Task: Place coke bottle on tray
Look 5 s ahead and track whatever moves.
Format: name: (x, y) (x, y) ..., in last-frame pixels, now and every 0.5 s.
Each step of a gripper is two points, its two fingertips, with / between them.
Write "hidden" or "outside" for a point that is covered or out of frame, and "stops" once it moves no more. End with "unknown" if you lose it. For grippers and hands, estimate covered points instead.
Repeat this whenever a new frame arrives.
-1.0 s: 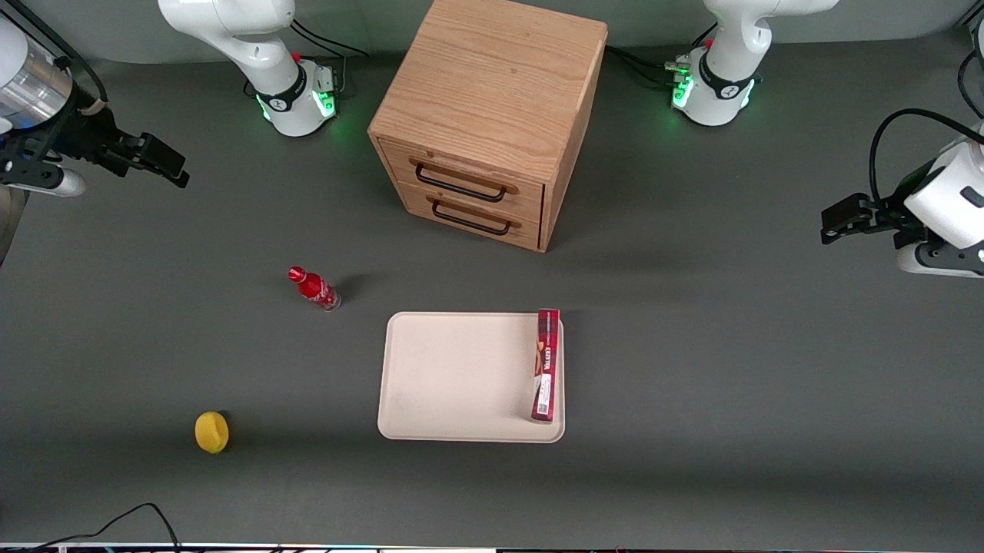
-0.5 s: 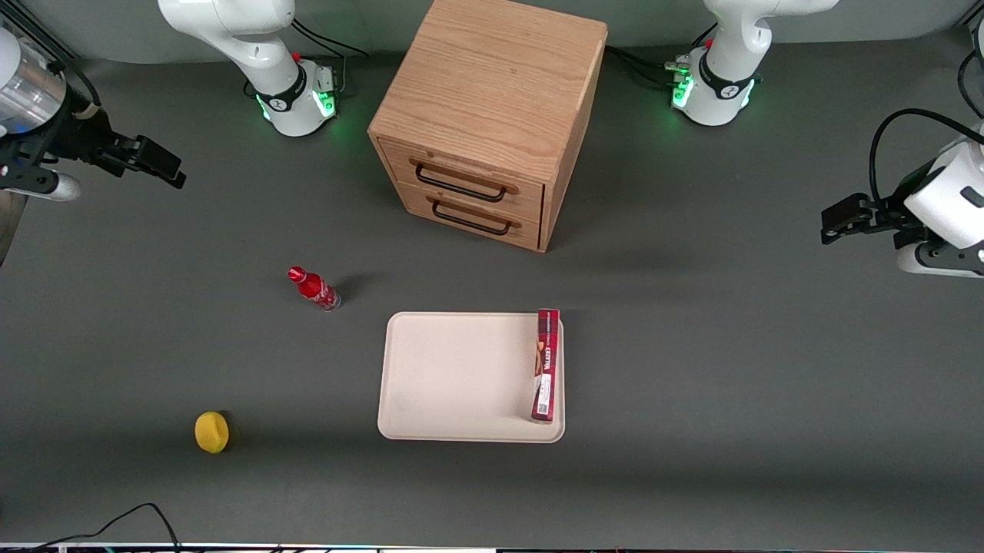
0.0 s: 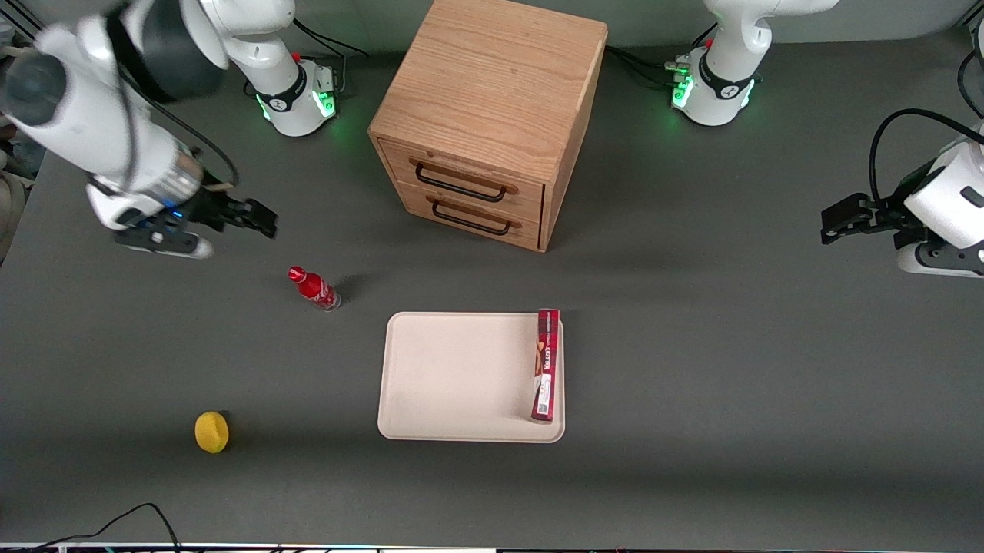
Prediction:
red coke bottle: (315, 289) (315, 289) (315, 289) (310, 286) (275, 265) (276, 274) (342, 336) (395, 389) stops
gripper: (225, 227)/(273, 233) (273, 265)/(314, 270) (287, 274)/(314, 277) (293, 276)/(307, 278) (258, 256)/(274, 258) (221, 248)/(240, 251) (327, 333)/(342, 341) (377, 380)/(389, 390) (370, 378)/(398, 401) (286, 296)/(338, 321) (137, 192)/(195, 207)

